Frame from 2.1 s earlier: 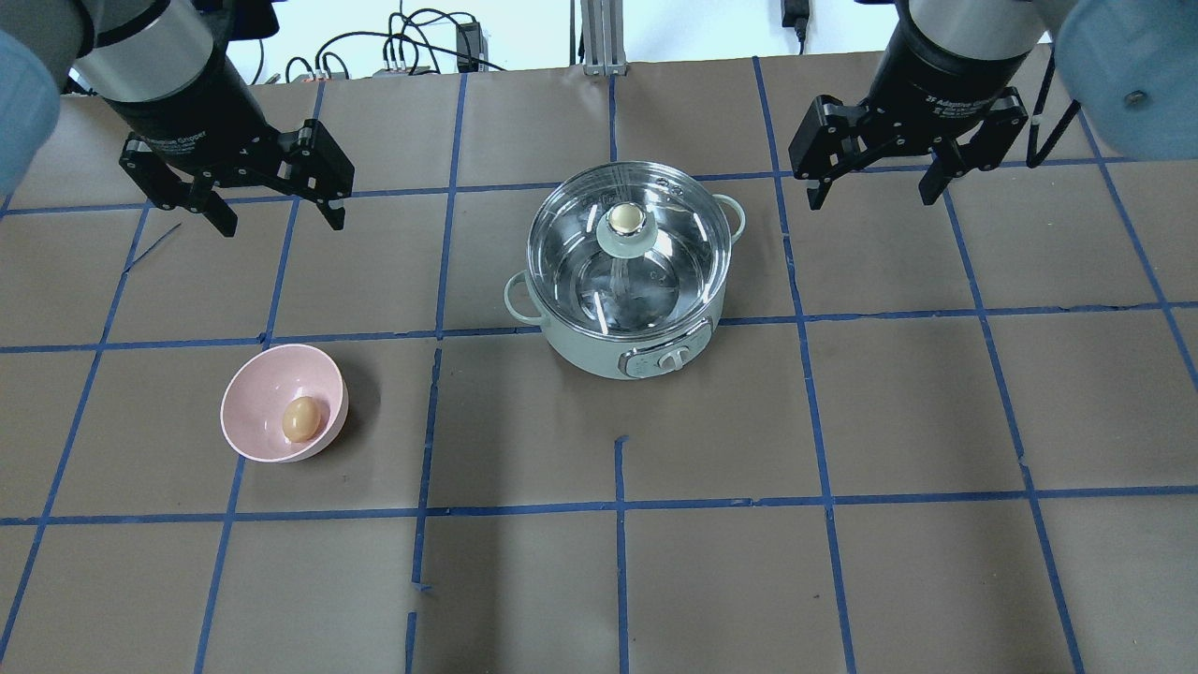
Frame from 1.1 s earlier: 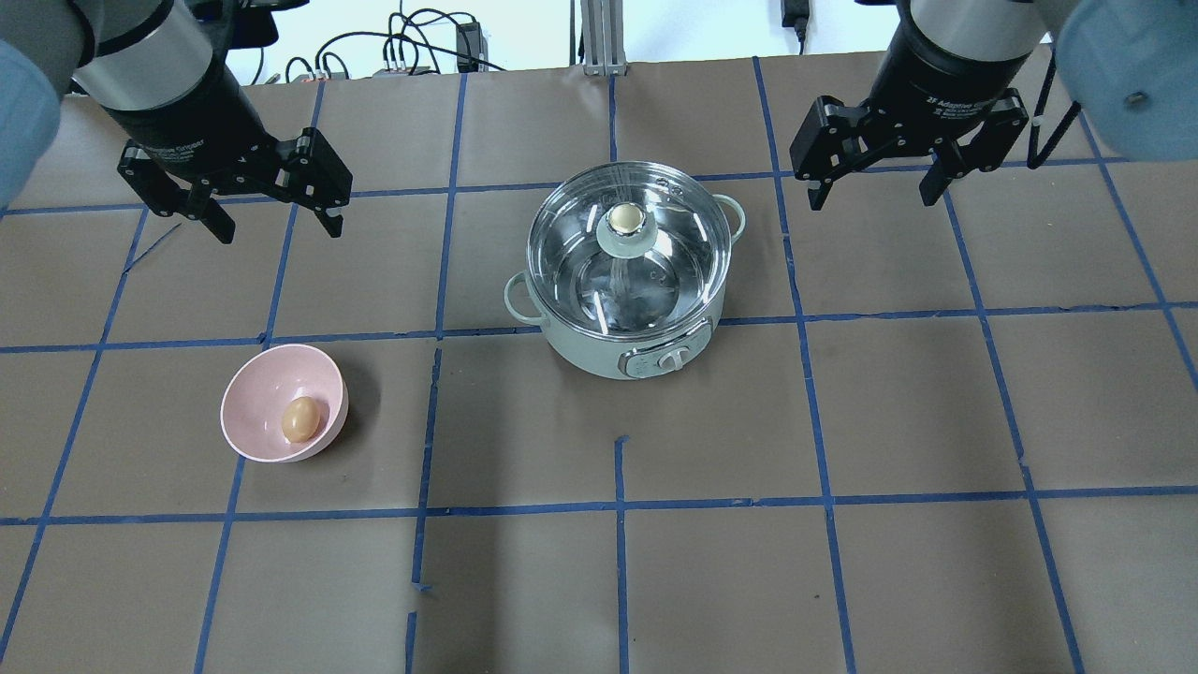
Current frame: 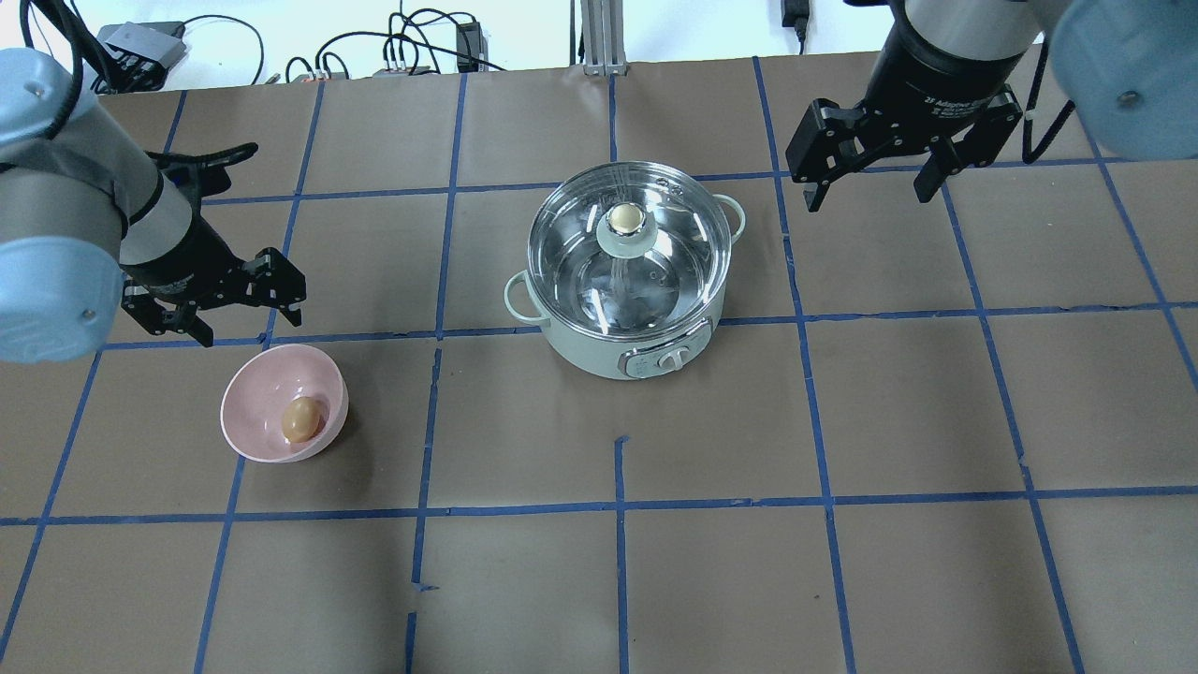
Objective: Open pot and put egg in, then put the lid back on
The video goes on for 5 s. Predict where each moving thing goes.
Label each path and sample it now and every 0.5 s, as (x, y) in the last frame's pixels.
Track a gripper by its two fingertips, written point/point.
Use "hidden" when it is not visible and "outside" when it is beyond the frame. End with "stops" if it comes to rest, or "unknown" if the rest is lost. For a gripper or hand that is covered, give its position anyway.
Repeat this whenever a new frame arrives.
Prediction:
robot's left gripper: (216, 339)/(296, 320) (228, 371)/(304, 350) (225, 375)/(298, 352) (244, 401)/(315, 378) (252, 415)/(322, 393) (252, 411)/(322, 394) (247, 404)/(317, 392) (246, 402)/(314, 394) (261, 401)/(327, 398) stops

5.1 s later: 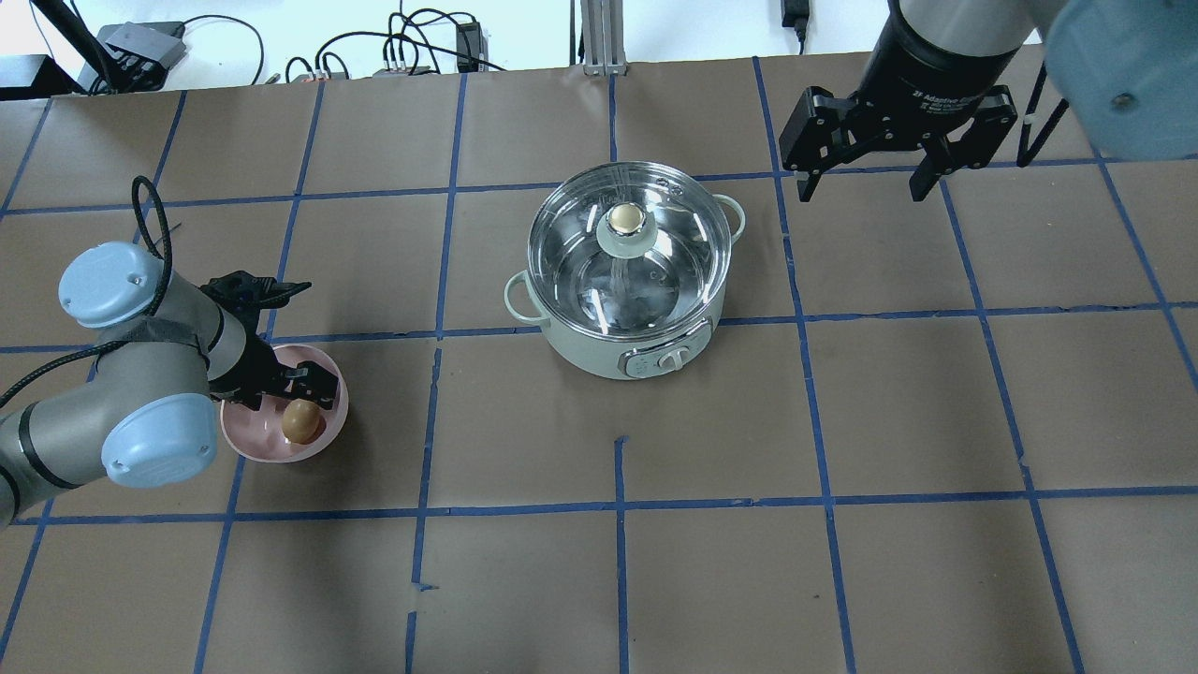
brown egg: (301, 419) (301, 420) (301, 423) (298, 421) (291, 405) (283, 382) (285, 349) (299, 334) (312, 320) (322, 309) (319, 304)
robot's left gripper: (264, 404)/(329, 403) (268, 410)/(328, 407) (285, 420)/(324, 417) (289, 419)/(322, 416) (283, 404)/(317, 401) (270, 385)/(305, 383) (275, 347)/(312, 342) (300, 310)/(338, 301) stops
robot's right gripper: (808, 192)/(911, 192) (809, 190)/(913, 189) (815, 189)/(918, 187) (822, 189)/(925, 185) (831, 188)/(934, 184) (835, 186)/(938, 183) (814, 165)/(915, 161) (679, 170)/(760, 168) (603, 204)/(676, 204) (599, 220)/(668, 218) (603, 228)/(655, 227)

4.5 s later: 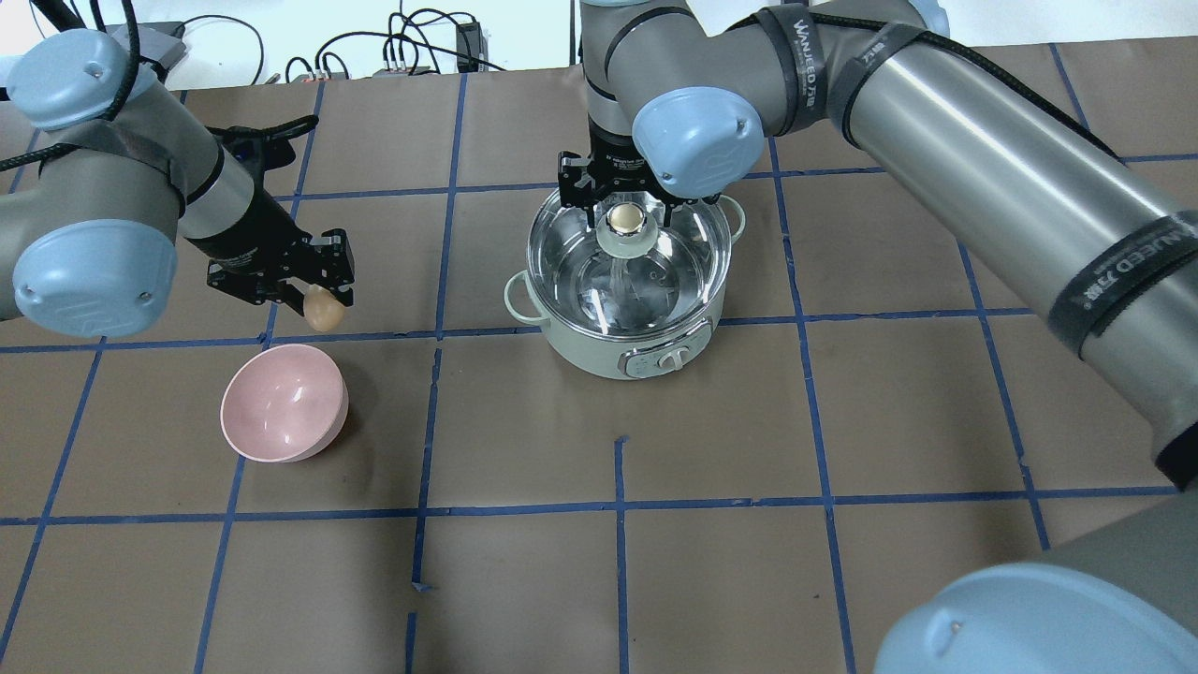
brown egg: (322, 309) (319, 304) (317, 299) (354, 290) (441, 259) (519, 239) (550, 245) (568, 247) (569, 277) stops
glass pot lid with knob: (629, 247) (628, 244) (628, 241) (691, 216) (807, 226) (835, 237) (835, 217) (832, 221) (837, 228) (840, 228) (796, 199)
robot's left gripper: (311, 309)/(349, 300) (309, 307)/(347, 298) (306, 302)/(345, 292) (338, 294)/(377, 283) (422, 255)/(458, 239) (510, 244)/(544, 226) (534, 249)/(567, 233) (550, 243)/(586, 226) (468, 226)/(536, 197) (319, 239)/(405, 230) (240, 224)/(341, 219)
robot's right gripper: (599, 220)/(667, 219) (604, 228)/(654, 227) (612, 219)/(653, 218) (667, 185)/(715, 184) (796, 195)/(851, 196) (816, 209)/(873, 210) (817, 184)/(874, 185) (817, 188)/(874, 190) (818, 196)/(875, 196) (820, 196)/(878, 196) (787, 164)/(844, 162)

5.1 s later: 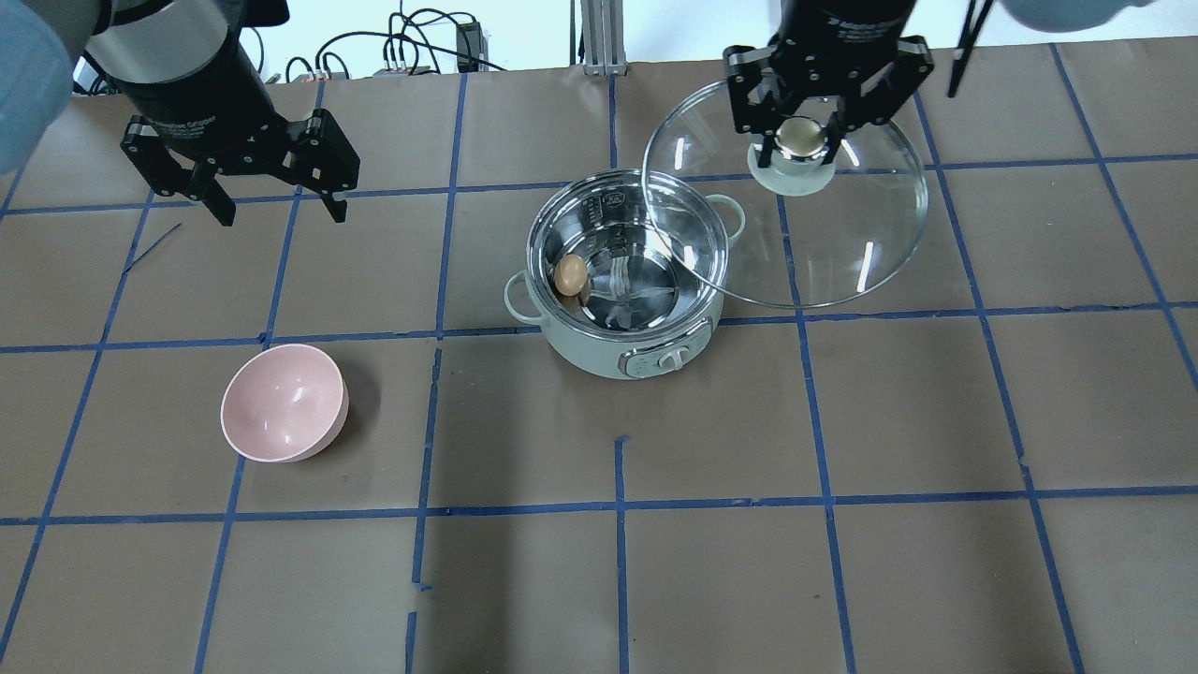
glass pot lid with knob: (784, 193) (672, 196) (633, 218) (619, 235) (622, 240) (625, 243) stops
robot's left gripper: (237, 219)/(338, 214) (229, 205)/(332, 197) (221, 208)/(323, 195) (210, 204)/(313, 190) (193, 200)/(299, 186) (189, 194)/(295, 180) (192, 197)/(298, 183) (196, 200)/(301, 186) stops
robot's right gripper: (766, 160)/(822, 157) (650, 166)/(697, 165) (602, 205)/(644, 204) (600, 215)/(641, 212) (604, 228)/(644, 224) (609, 228)/(649, 223) (610, 228)/(650, 223) (612, 229)/(651, 225) (611, 223)/(653, 219) (640, 175)/(723, 175) (773, 178)/(879, 185)

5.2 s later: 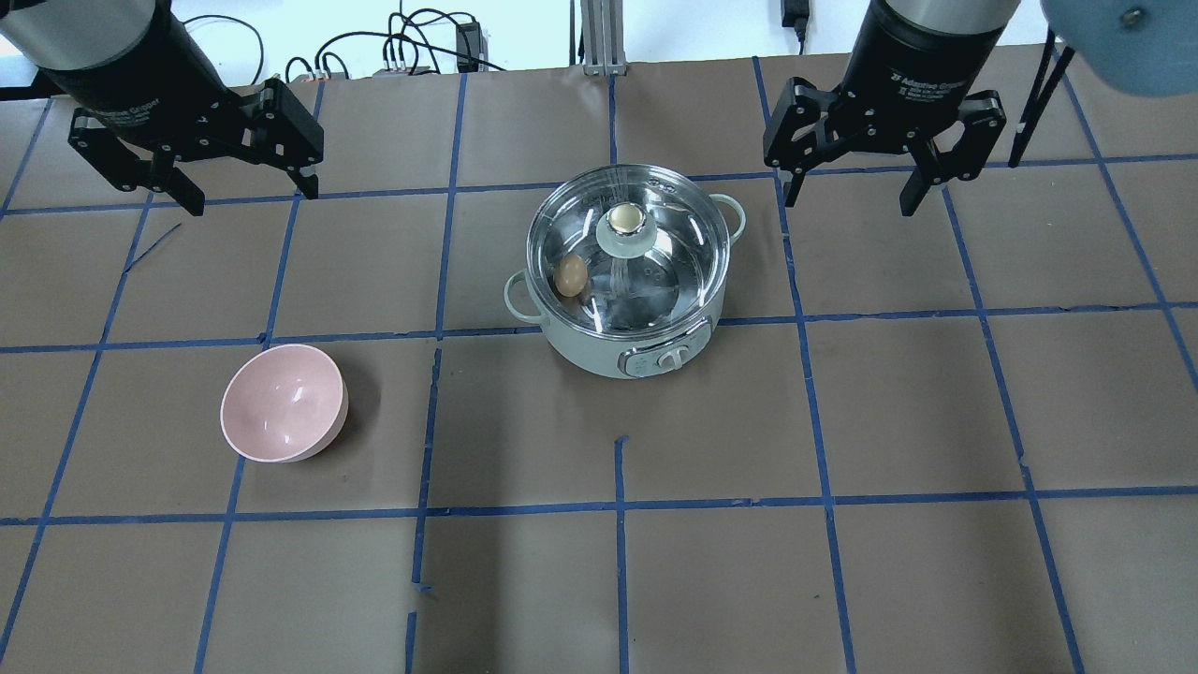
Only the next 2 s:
robot's right gripper: (793, 199)/(900, 207) (797, 192)/(904, 200) (792, 163)/(897, 171) stops

